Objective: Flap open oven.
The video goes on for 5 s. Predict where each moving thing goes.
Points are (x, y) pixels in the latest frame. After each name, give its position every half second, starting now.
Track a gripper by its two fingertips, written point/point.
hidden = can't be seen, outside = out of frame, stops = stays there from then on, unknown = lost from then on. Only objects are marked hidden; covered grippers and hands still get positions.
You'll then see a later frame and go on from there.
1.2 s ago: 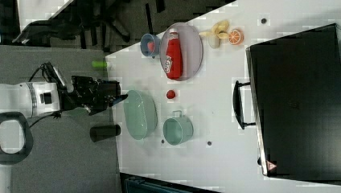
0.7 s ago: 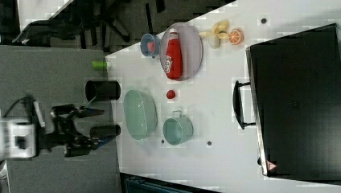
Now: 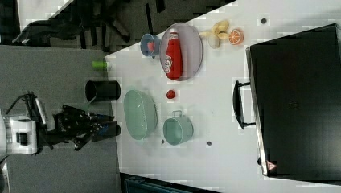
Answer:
black robot gripper: (115, 118)/(117, 123) (145, 119)/(147, 123) (175, 120)/(177, 123) (203, 117)/(205, 119) (229, 112)/(231, 114) (247, 108)/(248, 110) (246, 107)/(248, 109) (246, 106)/(247, 107) (242, 107)/(243, 108) (237, 109)/(238, 110) (232, 110)/(233, 112)

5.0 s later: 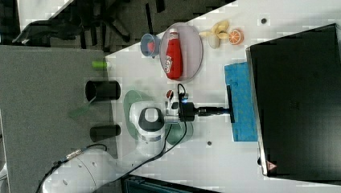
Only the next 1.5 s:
black robot gripper: (232, 110)/(233, 112) (204, 108)/(206, 111) (176, 106)/(178, 110) (148, 104)/(151, 108)

